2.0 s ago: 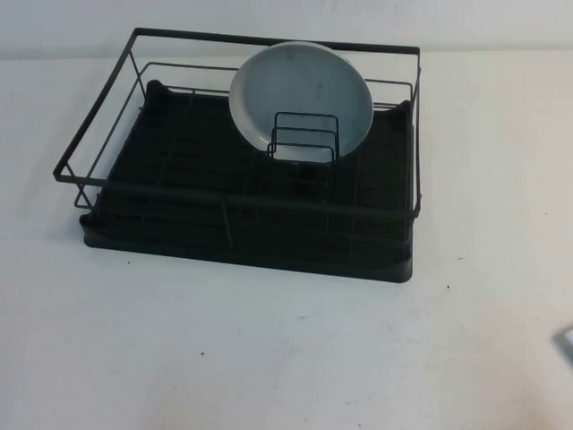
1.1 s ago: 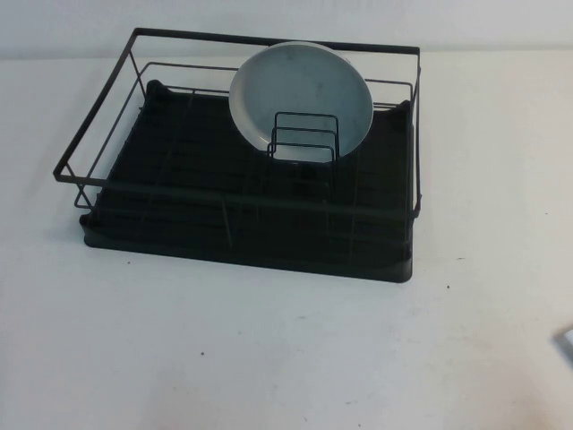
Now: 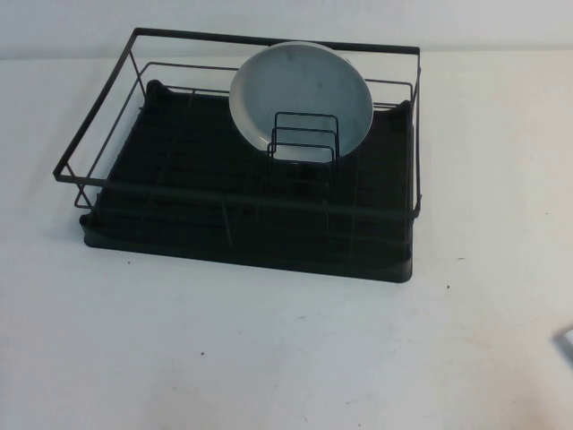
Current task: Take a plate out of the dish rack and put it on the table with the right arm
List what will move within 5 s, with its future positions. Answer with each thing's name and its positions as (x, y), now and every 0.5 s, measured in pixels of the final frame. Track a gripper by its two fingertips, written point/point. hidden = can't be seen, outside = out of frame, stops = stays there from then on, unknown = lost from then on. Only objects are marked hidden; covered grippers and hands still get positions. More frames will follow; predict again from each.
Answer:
robot's right gripper: outside outside outside (571, 154)/(571, 154) (458, 65)/(458, 65) (368, 44)/(387, 37) (321, 74)/(340, 57) (325, 65)/(346, 43) (326, 63)/(346, 42) (322, 59)/(344, 38) (323, 61)/(341, 41)

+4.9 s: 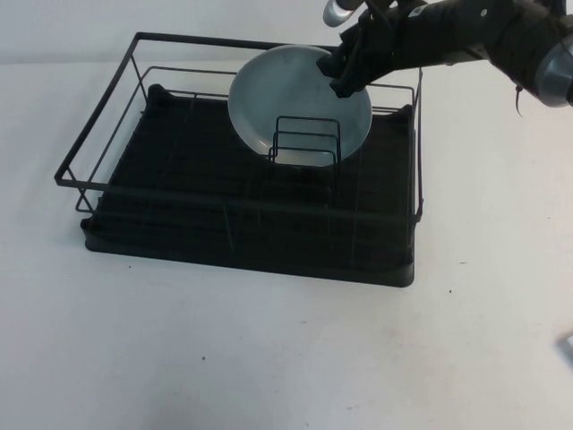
grey-blue round plate: (300, 106) (299, 103) (296, 96) (312, 46) (334, 103) (288, 322) (258, 346) (261, 351) stops
robot's right gripper: (322, 62)/(342, 41) (318, 77)/(335, 59) (321, 64)/(326, 57) outside (378, 55)/(387, 50) (343, 302)/(352, 303) (307, 331)/(314, 333) (313, 330)/(332, 336) (326, 313)/(353, 316) (357, 324)/(359, 323) (484, 420)/(484, 420)

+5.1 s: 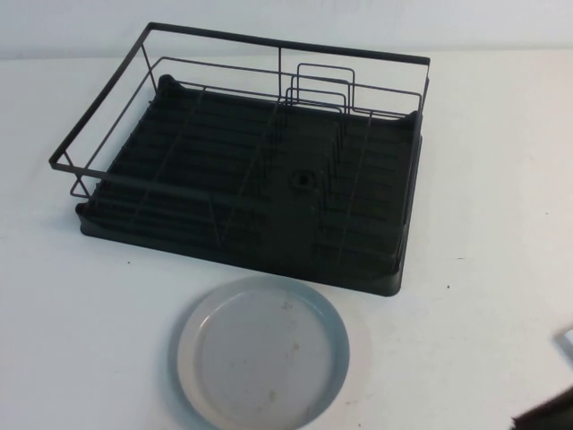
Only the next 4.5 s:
robot's right gripper: outside (563, 380)/(563, 380) outside outside outside outside stops

